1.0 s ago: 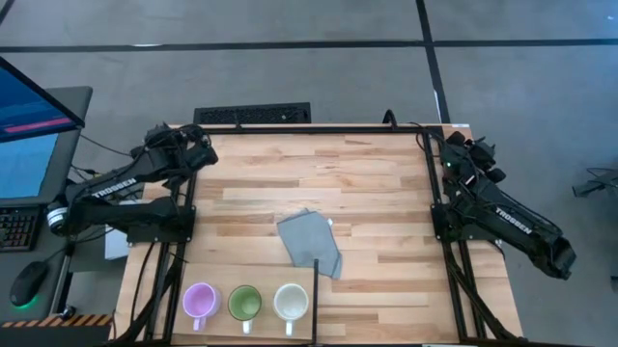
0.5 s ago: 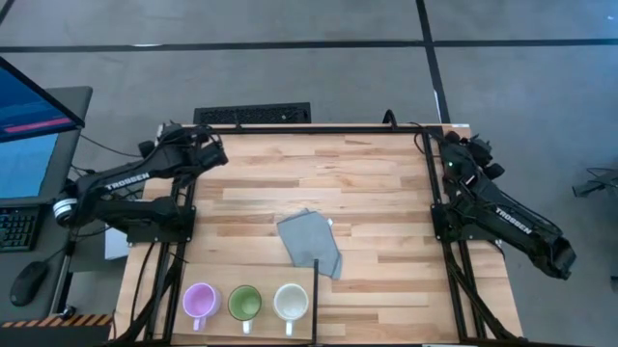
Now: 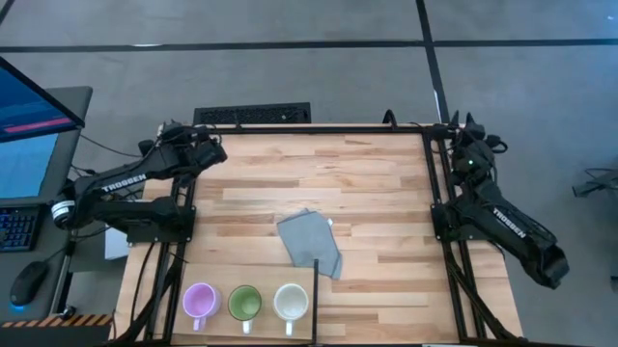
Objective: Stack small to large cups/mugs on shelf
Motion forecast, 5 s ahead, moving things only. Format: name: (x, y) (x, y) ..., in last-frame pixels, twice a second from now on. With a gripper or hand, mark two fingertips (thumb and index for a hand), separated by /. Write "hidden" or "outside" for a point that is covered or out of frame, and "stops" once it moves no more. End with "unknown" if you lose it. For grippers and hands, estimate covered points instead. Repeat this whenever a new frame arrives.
robot's left gripper: (166, 122)/(172, 121) (196, 92)/(201, 92) (200, 89)/(205, 89) (205, 104)/(210, 106) (195, 124)/(199, 125) (197, 137)/(202, 138) (198, 138)/(202, 139) (205, 142)/(209, 144) stops
robot's right gripper: (456, 111)/(467, 114) (452, 105)/(464, 106) (456, 104)/(468, 106) (454, 122)/(466, 124) (444, 130)/(455, 131) (424, 139)/(435, 136) (416, 144)/(427, 140) (413, 146)/(423, 142) (422, 143)/(433, 140) stops

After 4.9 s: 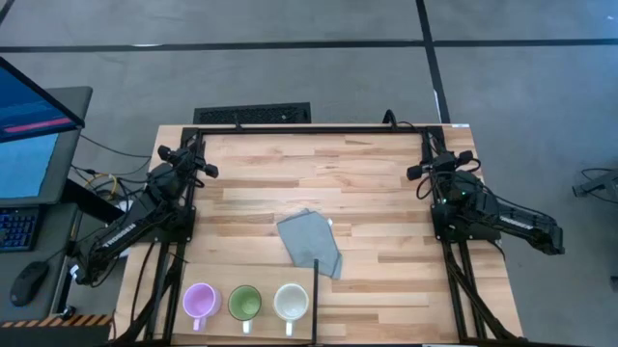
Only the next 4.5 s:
human hand: outside outside outside outside outside outside outside (0, 337)/(2, 320) (3, 294)/(26, 270) (4, 296)/(22, 273)

